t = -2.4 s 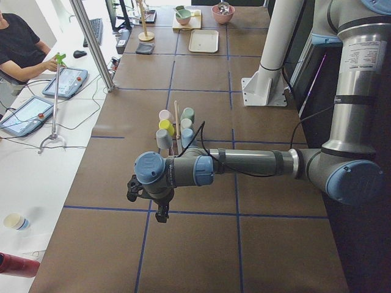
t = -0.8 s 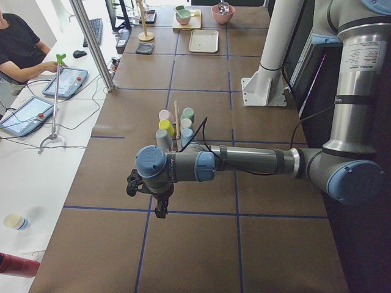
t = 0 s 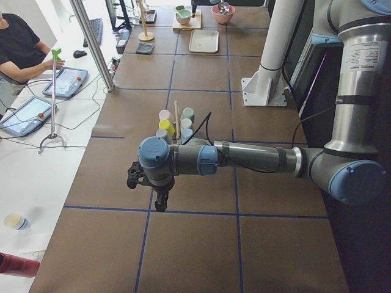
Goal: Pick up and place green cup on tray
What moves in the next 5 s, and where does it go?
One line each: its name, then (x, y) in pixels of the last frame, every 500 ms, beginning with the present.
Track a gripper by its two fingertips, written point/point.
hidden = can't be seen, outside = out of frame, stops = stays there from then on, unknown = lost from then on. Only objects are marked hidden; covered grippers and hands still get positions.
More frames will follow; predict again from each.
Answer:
cream tray: (203, 41) (203, 41) (203, 41) (203, 41) (203, 41) (203, 41) (203, 41) (202, 42) (200, 42) (193, 42) (191, 53)
robot's right gripper: (195, 20)/(196, 16) (202, 28)/(203, 24) (206, 33)/(207, 28) (207, 35)/(208, 30) (208, 35)/(209, 31) (208, 35)/(209, 33) (208, 35)/(208, 34) (207, 34)/(207, 34) (205, 33)/(205, 33) (201, 32)/(201, 32) (195, 40)/(195, 40)

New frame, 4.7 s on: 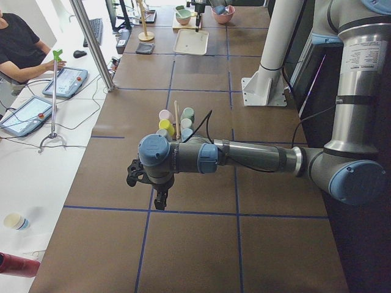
cream tray: (191, 42) (190, 58) (189, 74) (190, 82) (192, 87) (194, 91) stops
robot's left gripper: (164, 205)/(169, 182) (164, 205)/(169, 182) (164, 204)/(169, 182) (164, 205)/(168, 182) (164, 204)/(168, 182) (157, 197)/(162, 175) (133, 159)/(145, 141) (139, 129)/(157, 124) (153, 107)/(171, 114) (165, 87)/(178, 101) (180, 90)/(189, 103)
robot's right gripper: (198, 34)/(198, 34) (194, 45)/(194, 45) (194, 61)/(194, 61) (198, 72)/(198, 71) (199, 73)/(199, 72) (195, 67)/(197, 63) (187, 49)/(190, 44) (183, 34)/(183, 27) (183, 26)/(183, 19) (185, 23)/(185, 17) (188, 18)/(188, 13)

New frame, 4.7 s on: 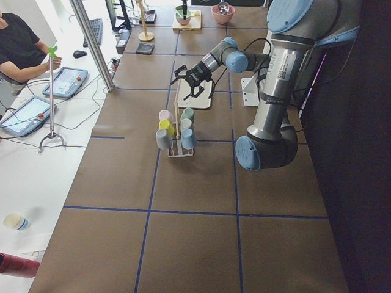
robot's left gripper: (171, 86)/(183, 100) (184, 92)/(192, 105) (188, 100)/(195, 112) (189, 105)/(195, 116) (188, 110)/(195, 121) (185, 111)/(192, 122) (183, 112)/(190, 122) (183, 113)/(189, 123) (183, 114)/(188, 122) (183, 112)/(188, 120) (182, 107)/(186, 115)
robot's right gripper: (186, 20)/(186, 15) (189, 18)/(189, 13) (189, 19)/(188, 14) (189, 14)/(188, 10) stops

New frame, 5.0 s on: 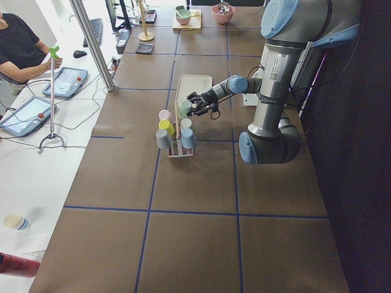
green cup: (185, 109) (184, 108) (184, 104) (186, 94) (190, 83) (195, 71) (195, 68) (192, 70) (189, 73) (187, 74) (186, 75)
robot's left gripper: (182, 107)/(187, 116) (180, 103)/(185, 112) (181, 104)/(186, 113) (182, 96)/(187, 106) (184, 74)/(190, 85) (190, 68)/(198, 77) (192, 60)/(200, 63) (187, 64)/(194, 63) (185, 74)/(191, 71) (184, 79)/(190, 75) (183, 79)/(190, 74)

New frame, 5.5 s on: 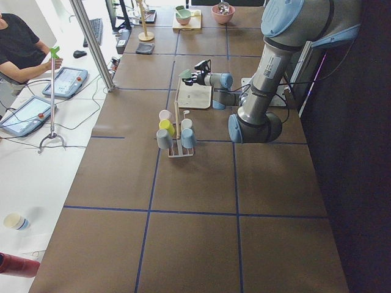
robot's left gripper: (183, 80)/(190, 75) (183, 81)/(190, 77) (184, 85)/(191, 80) (184, 85)/(191, 80) (184, 85)/(193, 79) (184, 80)/(193, 73) (182, 62)/(192, 55) (167, 61)/(179, 54) (143, 79)/(155, 68) (141, 128)/(150, 110) (157, 197)/(166, 178)

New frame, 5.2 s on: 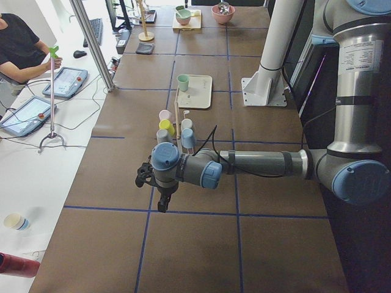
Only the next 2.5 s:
robot's left gripper: (166, 208)/(173, 188) (175, 216)/(181, 194) (177, 221)/(181, 198) stops
robot's right gripper: (188, 10)/(187, 6) (188, 9)/(188, 5) (190, 7)/(190, 3) (193, 7)/(194, 4) stops

